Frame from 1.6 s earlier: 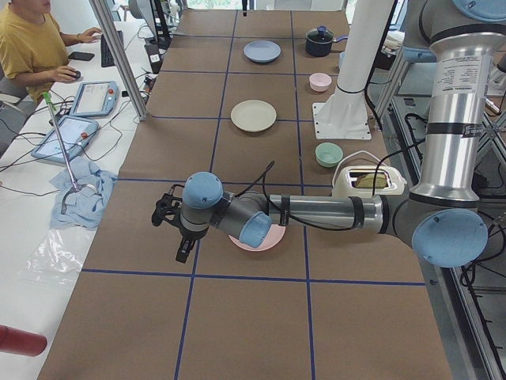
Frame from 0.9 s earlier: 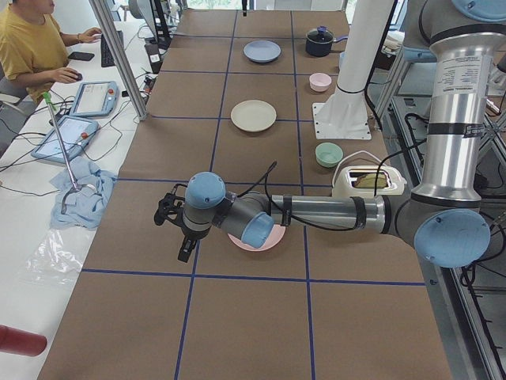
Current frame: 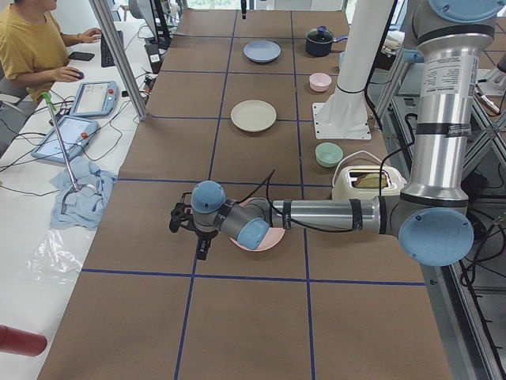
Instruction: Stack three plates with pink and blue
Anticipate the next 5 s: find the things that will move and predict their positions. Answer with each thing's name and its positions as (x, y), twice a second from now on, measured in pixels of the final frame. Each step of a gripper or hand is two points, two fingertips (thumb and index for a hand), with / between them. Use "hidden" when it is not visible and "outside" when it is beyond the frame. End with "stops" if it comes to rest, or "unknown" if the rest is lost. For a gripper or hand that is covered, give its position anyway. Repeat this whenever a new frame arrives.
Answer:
pink plate: (256, 224) (256, 224) (256, 224) (256, 224) (256, 224) (254, 208) (252, 191) (250, 174) (247, 149) (245, 123) (245, 106)
robot's left gripper: (204, 254)/(211, 229) (224, 256)/(230, 233) (238, 256)/(244, 235) (246, 256)/(250, 239) (249, 252)/(250, 246) (250, 249)/(250, 247) (252, 235)/(252, 234) (242, 196)/(242, 195) (236, 143)/(236, 142) (244, 124)/(244, 123) (254, 121)/(254, 120)

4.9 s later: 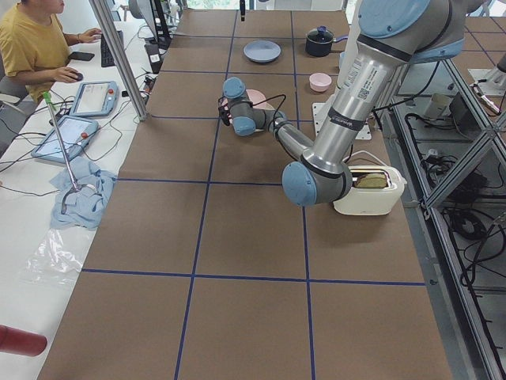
pink plate: (244, 105) (248, 107) (253, 108) (254, 111) stops
robot's left gripper: (251, 123)/(251, 122) (258, 118)/(257, 117) (259, 120)/(259, 119) (263, 123)/(263, 122) (261, 123)/(260, 122) (260, 125)/(260, 124) (261, 128)/(257, 116) (259, 125)/(255, 108) (248, 131)/(246, 113) stops
robot's right gripper: (243, 20)/(243, 15) (243, 21)/(243, 15) (243, 21)/(243, 16) (243, 21)/(243, 16) (243, 22)/(243, 16) (244, 22)/(243, 16) (244, 22)/(243, 16) (244, 29)/(243, 23) (247, 41)/(247, 35) (253, 44)/(253, 38) (255, 45)/(255, 39)

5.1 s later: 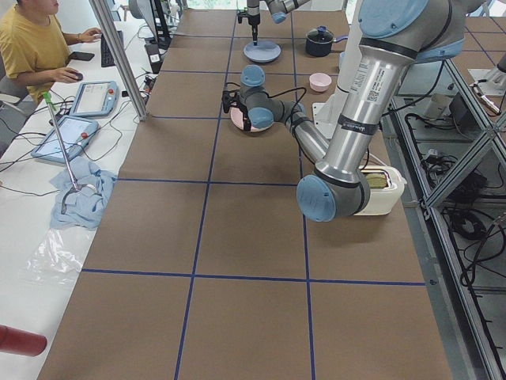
blue plate: (262, 51) (259, 52) (255, 53) (238, 54) (232, 76) (235, 94) (242, 100) (249, 106) (253, 110) stops
robot's left gripper: (246, 129)/(245, 111) (247, 128)/(246, 110) (247, 128)/(246, 110) (245, 133)/(244, 115) (231, 151)/(234, 133) (227, 160)/(231, 142) stops
robot's right gripper: (256, 45)/(256, 41) (257, 44)/(257, 43) (255, 42)/(255, 42) (240, 43)/(240, 43) (234, 64)/(235, 64) (243, 87)/(243, 86) (251, 96)/(252, 96) (253, 95)/(253, 94) (256, 96)/(257, 96) stops

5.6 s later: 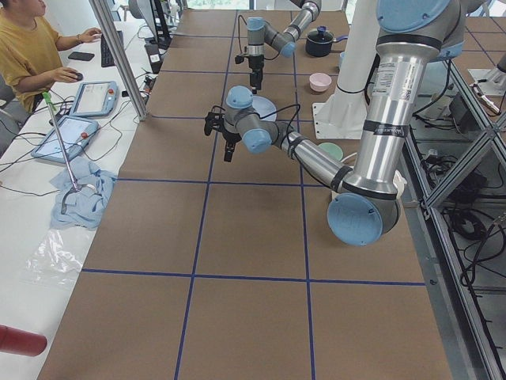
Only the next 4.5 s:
hand on the left: (73, 71)/(80, 73) (72, 71)/(80, 73) (72, 71)/(79, 73) (72, 71)/(79, 73) (72, 71)/(79, 73) (73, 71)/(80, 72) (73, 70)/(80, 72) (73, 70)/(80, 72) (62, 63)/(68, 66) (55, 59)/(60, 63)
robot's left gripper: (227, 160)/(231, 142) (224, 162)/(229, 144) (206, 181)/(216, 162) (181, 224)/(194, 202) (174, 251)/(188, 227) (184, 260)/(196, 235) (186, 260)/(198, 234) (184, 256)/(197, 231) stops
robot's right gripper: (253, 94)/(257, 90) (241, 80)/(247, 76) (235, 55)/(239, 51) (238, 33)/(239, 27) (241, 16)/(240, 9) (241, 12)/(241, 5) stops

